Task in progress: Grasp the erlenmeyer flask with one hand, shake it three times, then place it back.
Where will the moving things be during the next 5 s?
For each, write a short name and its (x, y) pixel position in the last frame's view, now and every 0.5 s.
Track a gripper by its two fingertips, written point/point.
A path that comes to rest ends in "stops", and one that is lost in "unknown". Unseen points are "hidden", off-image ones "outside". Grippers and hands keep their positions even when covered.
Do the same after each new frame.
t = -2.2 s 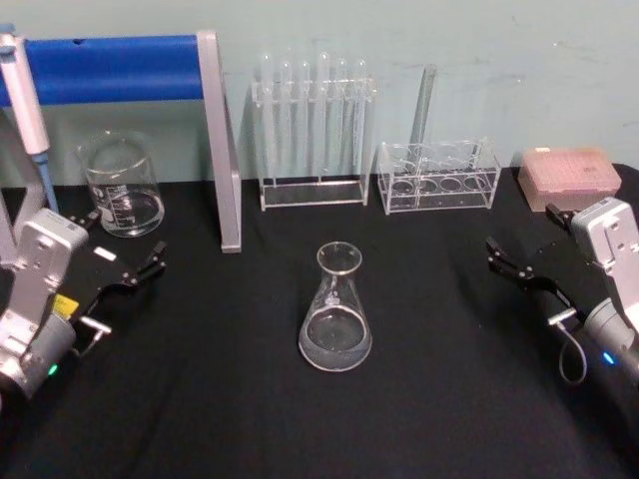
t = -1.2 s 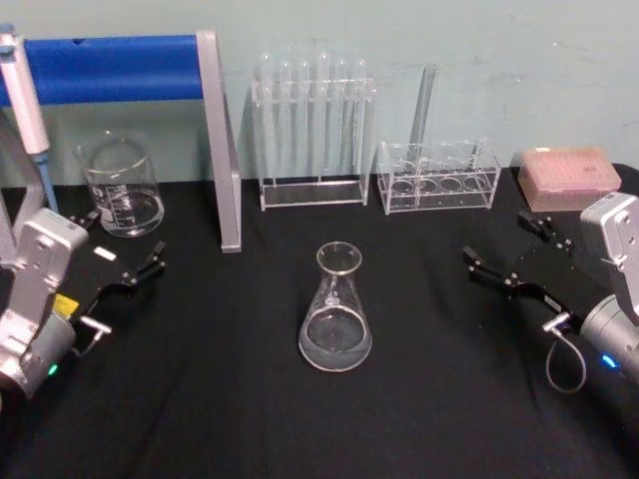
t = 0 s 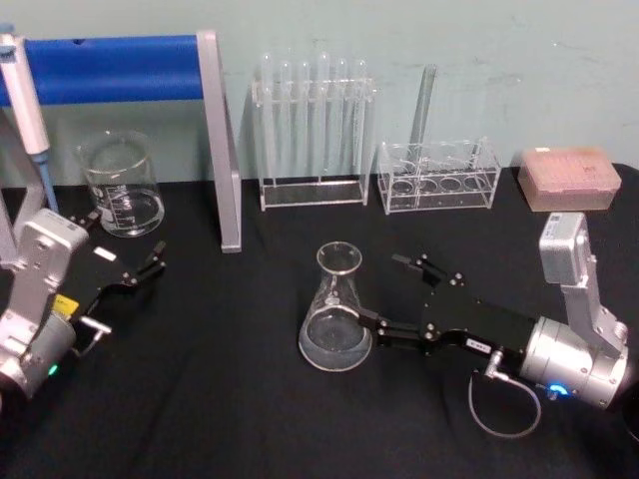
glass erlenmeyer flask: (335, 312) (335, 312) (335, 312) (335, 312) (335, 312) (335, 312) (335, 312) (336, 312) (338, 310) (376, 266) (439, 194)
robot's right gripper: (366, 314)/(397, 264) (337, 305)/(368, 257) (321, 297)/(353, 251) (313, 292)/(346, 247) (314, 291)/(348, 246) (315, 292)/(349, 247) (315, 291)/(348, 248) (321, 281)/(340, 256) (323, 279)/(339, 258) (342, 229)/(362, 212) (435, 145)/(463, 134)

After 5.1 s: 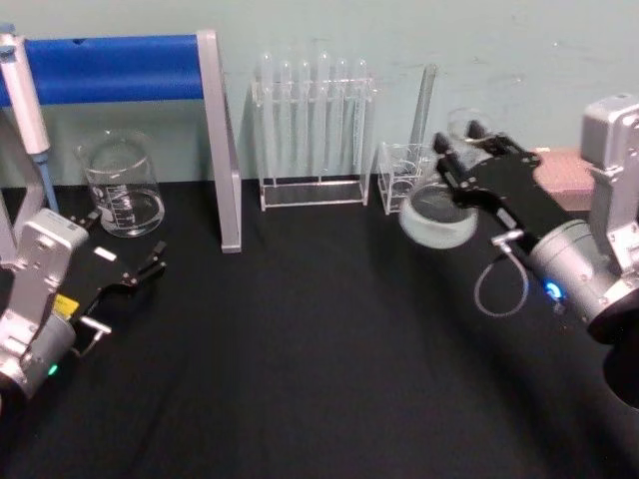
glass erlenmeyer flask: (447, 185) (517, 181) (427, 204) (354, 225) (390, 209) (423, 193) (389, 203) (356, 213) (382, 203) (463, 195) (480, 194)
robot's right gripper: (451, 141)/(481, 131) (521, 138)/(553, 131) (437, 155)/(465, 143) (325, 197)/(349, 178) (375, 165)/(403, 150) (512, 141)/(545, 134) (478, 145)/(510, 136) (348, 173)/(375, 157) (372, 163)/(401, 149) (499, 147)/(532, 140) (492, 149)/(524, 142)

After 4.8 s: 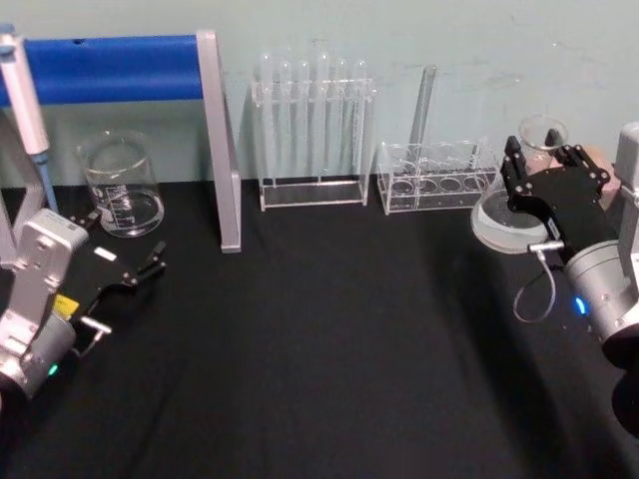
glass erlenmeyer flask: (519, 190) (400, 203) (338, 217) (429, 207) (520, 198) (465, 204) (366, 223) (359, 231) (353, 253) (343, 283) (335, 305)
robot's right gripper: (516, 147)/(550, 141) (387, 164)/(416, 151) (326, 177)/(353, 162) (420, 155)/(450, 144) (519, 155)/(553, 148) (450, 159)/(481, 149) (355, 184)/(381, 168) (348, 189)/(373, 173) (344, 216)/(366, 198) (331, 247)/(351, 227) (320, 275)/(338, 253)

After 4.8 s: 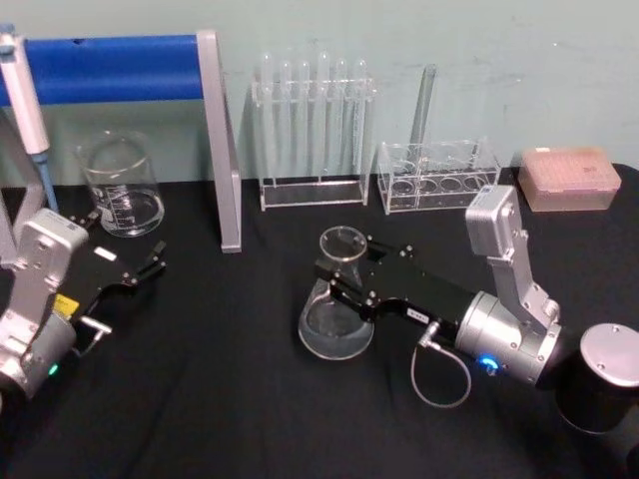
glass erlenmeyer flask: (338, 298) (330, 314) (329, 318) (327, 321) stops
robot's right gripper: (324, 265)/(342, 244) (316, 281)/(333, 260) (313, 287)/(329, 265) (312, 289)/(329, 268) (312, 290)/(329, 269) (310, 289)/(327, 269) (310, 290)/(327, 270) (311, 292)/(327, 271) (303, 303)/(335, 262) stops

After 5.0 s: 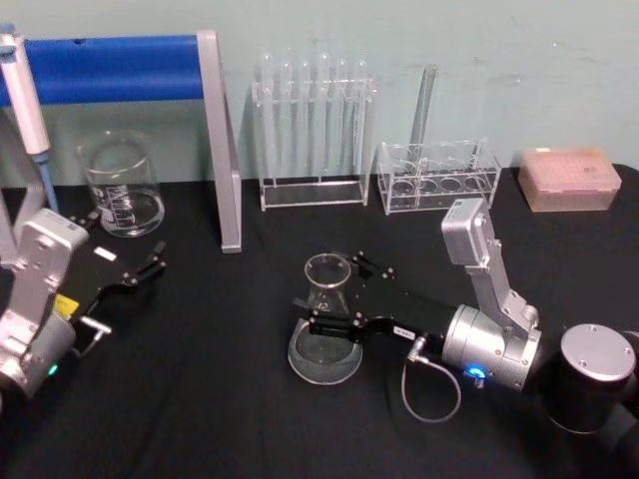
robot's right gripper: (301, 306)/(336, 260) (308, 315)/(342, 269) (336, 326)/(371, 278) (379, 293)/(422, 252) (395, 238)/(447, 211) (413, 218)/(469, 204) (414, 238)/(469, 224) stops

